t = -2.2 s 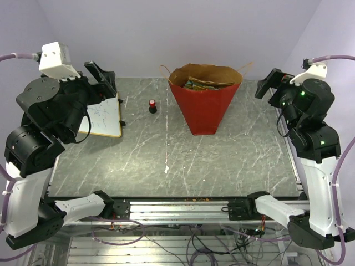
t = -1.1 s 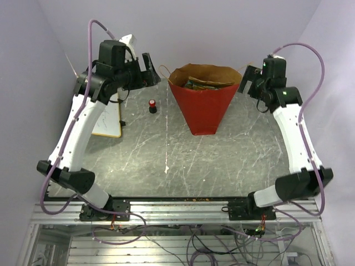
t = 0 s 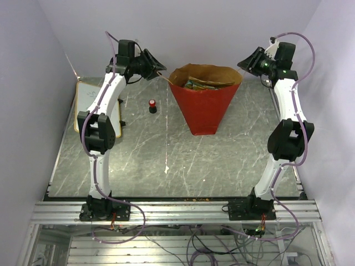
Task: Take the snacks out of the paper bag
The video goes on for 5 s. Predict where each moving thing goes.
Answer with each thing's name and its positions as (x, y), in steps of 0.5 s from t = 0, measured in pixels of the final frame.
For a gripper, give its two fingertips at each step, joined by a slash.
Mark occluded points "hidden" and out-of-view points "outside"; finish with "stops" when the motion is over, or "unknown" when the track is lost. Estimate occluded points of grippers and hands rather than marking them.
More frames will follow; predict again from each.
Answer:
red paper bag: (205, 95) (205, 95) (195, 102) (182, 116) (164, 129) (157, 133) (158, 136) stops
tan and teal chip bag: (206, 86) (206, 87) (197, 96) (184, 109) (167, 121) (161, 126) (161, 128) (162, 129) (163, 130) (160, 119) (167, 92)
orange chip bag: hidden hidden hidden (178, 122) (161, 136) (153, 139) stops
robot's left gripper: (163, 75)/(168, 69) (173, 69)/(173, 69) (172, 70)/(172, 70) (158, 77)/(158, 77) (134, 87)/(134, 87) (134, 91)/(134, 91) stops
robot's right gripper: (238, 65)/(242, 68) (239, 72)/(239, 72) (238, 81)/(238, 81) (213, 104)/(214, 104) (186, 122)/(187, 122) (183, 134)/(188, 133) (201, 114)/(221, 107) (158, 130)/(172, 116) (164, 129)/(166, 126) (155, 106)/(156, 105) (170, 80)/(171, 80)

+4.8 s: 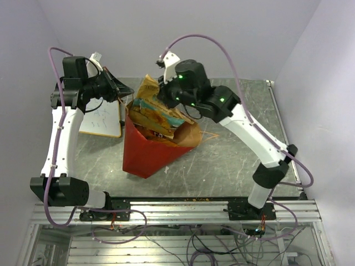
red paper bag: (157, 137) (156, 137) (156, 136) (156, 136) (158, 137) (162, 138) (163, 138) (164, 140) (164, 147) (164, 148) (167, 150)
tan and teal chip bag: (158, 110) (184, 63) (208, 65) (221, 87) (229, 114) (229, 116) stops
orange chip bag: (154, 140) (154, 139) (153, 138) (153, 138) (156, 140) (158, 141) (159, 141) (163, 142) (163, 149) (159, 149) (162, 151)
red Doritos bag: (152, 131) (151, 126) (150, 126) (150, 126) (153, 126) (156, 127) (156, 127) (161, 128) (171, 137) stops
robot's left gripper: (133, 91)/(133, 91) (133, 91)/(133, 91) (133, 90)/(133, 90) (138, 92)/(138, 92) (143, 87)/(143, 87) (160, 97)/(160, 97) (160, 101)/(160, 101) (161, 96)/(161, 96) (162, 107)/(162, 107) (158, 112)/(158, 112) (163, 105)/(163, 105)
robot's right gripper: (158, 97)/(158, 96) (204, 49)/(206, 49) (227, 49)/(229, 49) (220, 73)/(220, 73) (246, 116)/(248, 123) (234, 133)/(244, 143) (208, 136)/(217, 141) (197, 154)/(197, 154) (173, 180)/(176, 179) (190, 162)/(207, 154) (183, 148)/(196, 134)

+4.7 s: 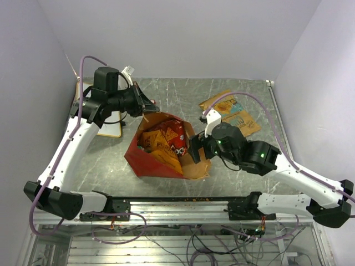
red paper bag: (166, 149) (167, 151) (168, 153) (169, 154) (169, 154) (169, 155) stops
orange chip bag: (160, 150) (163, 152) (165, 153) (167, 154) (168, 154) (167, 155) (168, 158) (166, 156) (165, 153) stops
red Doritos bag: (171, 139) (172, 139) (173, 140) (174, 141) (174, 142) (175, 144) (176, 147) stops
robot's left gripper: (159, 110)/(159, 110) (166, 107)/(166, 107) (167, 106)/(167, 106) (175, 108)/(175, 108) (174, 108)/(174, 108) (167, 116)/(167, 116) (169, 120)/(169, 120) (168, 124)/(168, 124) stops
robot's right gripper: (188, 150)/(206, 138) (176, 151)/(184, 141) (173, 154)/(174, 137) (178, 149)/(175, 131) (171, 144)/(171, 125) (161, 175)/(164, 155) (145, 174)/(150, 155) (164, 173)/(172, 155) (159, 170)/(167, 157) (174, 157)/(180, 152) (171, 163)/(173, 160)

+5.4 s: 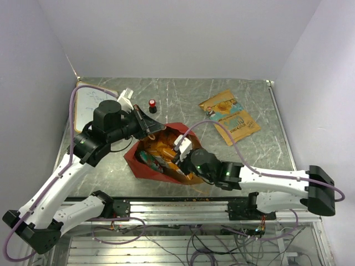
orange chip bag: (169, 154) (169, 144) (207, 115) (214, 97) (215, 80) (224, 99) (227, 108) (227, 113) stops
robot's left gripper: (164, 126)/(164, 126) (155, 119)/(155, 119) (154, 117)/(154, 117) (157, 115)/(157, 115) (158, 111)/(158, 111) (159, 111)/(159, 111) (161, 111)/(161, 111) (167, 115)/(167, 115) (170, 115)/(170, 115) (176, 117)/(176, 117) (175, 116)/(175, 116)
robot's right gripper: (173, 159)/(174, 157) (185, 138)/(186, 137) (224, 109)/(226, 109) (219, 85)/(222, 85) (219, 74)/(221, 75) (237, 97)/(238, 98) (242, 117)/(242, 118) (238, 124)/(247, 137) (226, 135)/(238, 142) (200, 124)/(213, 120) (193, 138)/(199, 121)

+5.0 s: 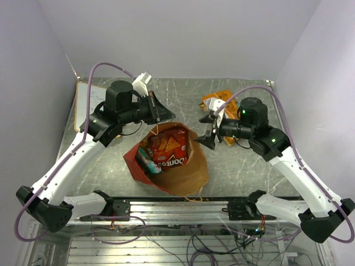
robot's left gripper: (175, 116)/(175, 116) (176, 114)/(176, 114) (175, 114)/(175, 114) (174, 115)/(174, 115) (174, 115)/(174, 115) (170, 120)/(170, 120) (167, 119)/(167, 119) (169, 119)/(169, 119) (168, 121)/(168, 121) (163, 121)/(163, 121) (164, 120)/(164, 120)
robot's right gripper: (193, 139)/(199, 121) (184, 157)/(182, 140) (172, 178)/(166, 159) (167, 158)/(165, 140) (169, 149)/(168, 131) (167, 145)/(166, 136) (168, 156)/(168, 147) (143, 157)/(152, 140) (147, 142)/(155, 134) (160, 140)/(161, 139) (165, 140)/(165, 140)

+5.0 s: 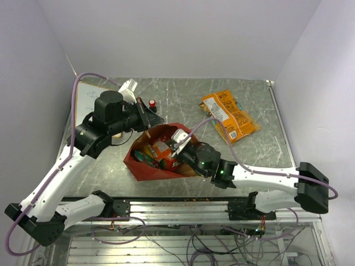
red paper bag: (165, 155) (168, 155) (169, 156) (167, 151) (159, 143) (159, 141) (158, 141) (165, 148) (175, 160) (178, 167) (180, 174)
red Doritos bag: (175, 151) (176, 140) (210, 106) (210, 100) (246, 119) (238, 118) (231, 114) stops
robot's left gripper: (164, 120)/(164, 120) (165, 120)/(165, 120) (165, 115)/(165, 115) (163, 114)/(163, 114) (160, 110)/(160, 110) (158, 101)/(158, 101) (161, 102)/(161, 102) (168, 108)/(168, 108) (194, 136)/(194, 136) (197, 159)/(197, 159) (211, 168)/(211, 168)
robot's right gripper: (165, 141)/(165, 140) (173, 119)/(174, 118) (209, 80)/(210, 80) (230, 69)/(231, 69) (254, 90)/(255, 90) (230, 98)/(231, 97) (210, 101)/(210, 100) (204, 109)/(213, 103) (204, 132)/(213, 119) (208, 166)/(209, 146) (217, 159)/(221, 139)

